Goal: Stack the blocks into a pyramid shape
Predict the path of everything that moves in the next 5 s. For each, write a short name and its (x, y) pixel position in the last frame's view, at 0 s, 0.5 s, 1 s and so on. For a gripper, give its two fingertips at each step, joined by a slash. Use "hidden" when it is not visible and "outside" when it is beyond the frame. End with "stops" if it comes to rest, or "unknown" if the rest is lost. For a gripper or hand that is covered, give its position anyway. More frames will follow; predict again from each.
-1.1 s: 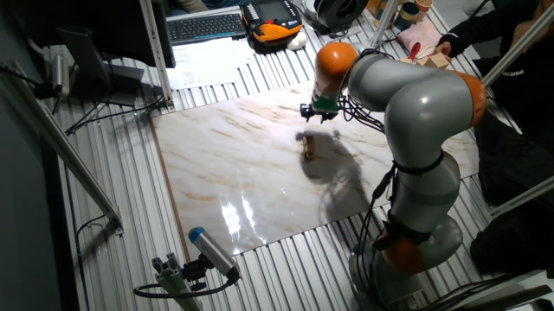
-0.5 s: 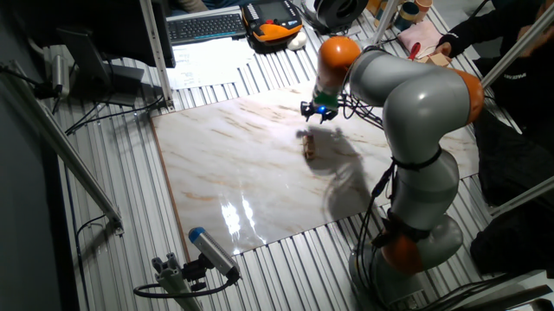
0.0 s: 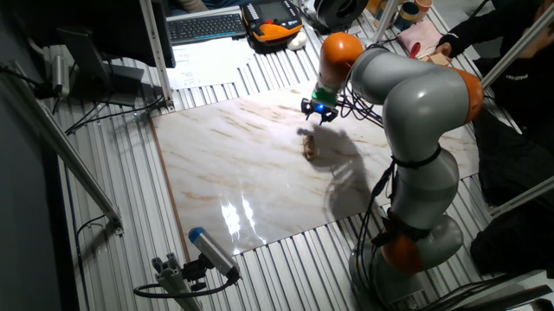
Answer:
small wooden block: hidden hidden (330, 108) (330, 108) (330, 108) (330, 108) (328, 108) (323, 109) (318, 117) stops
gripper: (307, 118)/(318, 122) (310, 113)/(321, 117) (317, 102)/(329, 105) (323, 98)/(334, 102) (325, 101)/(336, 105) (327, 104)/(333, 106) (325, 103)/(331, 105) (320, 105)/(326, 106) (314, 114)/(321, 115) stops

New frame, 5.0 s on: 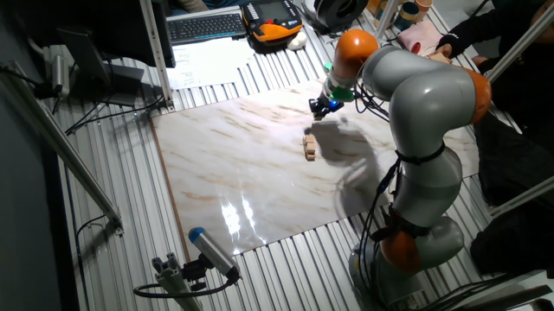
small wooden block: (318, 117) (315, 124) (313, 133) (311, 139) stops
gripper: (314, 115)/(321, 115) (312, 121)/(319, 121) (310, 131)/(317, 131) (309, 136)/(316, 136) (308, 136)/(315, 137) (308, 137)/(315, 137) (307, 137)/(315, 137) (306, 137)/(314, 138) (305, 136)/(317, 138) (309, 129)/(318, 130) (314, 119)/(321, 119)

